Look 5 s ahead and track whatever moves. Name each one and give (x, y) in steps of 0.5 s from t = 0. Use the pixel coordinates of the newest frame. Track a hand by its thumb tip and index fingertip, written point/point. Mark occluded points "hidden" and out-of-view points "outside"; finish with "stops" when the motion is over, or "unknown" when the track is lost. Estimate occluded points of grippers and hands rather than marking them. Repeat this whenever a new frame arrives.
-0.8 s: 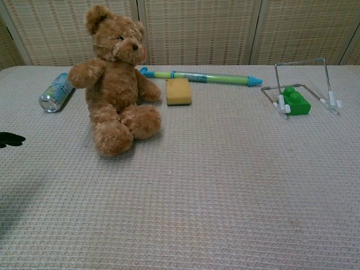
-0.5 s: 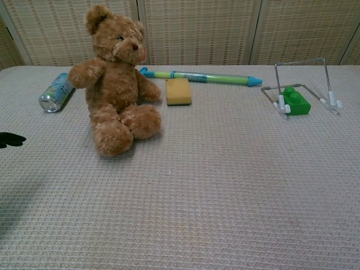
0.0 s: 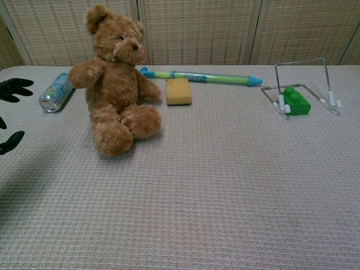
five-fingered robot hand: (23, 132)/(33, 83) (64, 103)/(58, 59) (87, 88)/(76, 47) (93, 87)/(84, 51) (95, 92)/(88, 60) (93, 97)/(89, 66) (91, 89)/(88, 61) (93, 89)/(92, 62) (97, 92)/(96, 65) stops

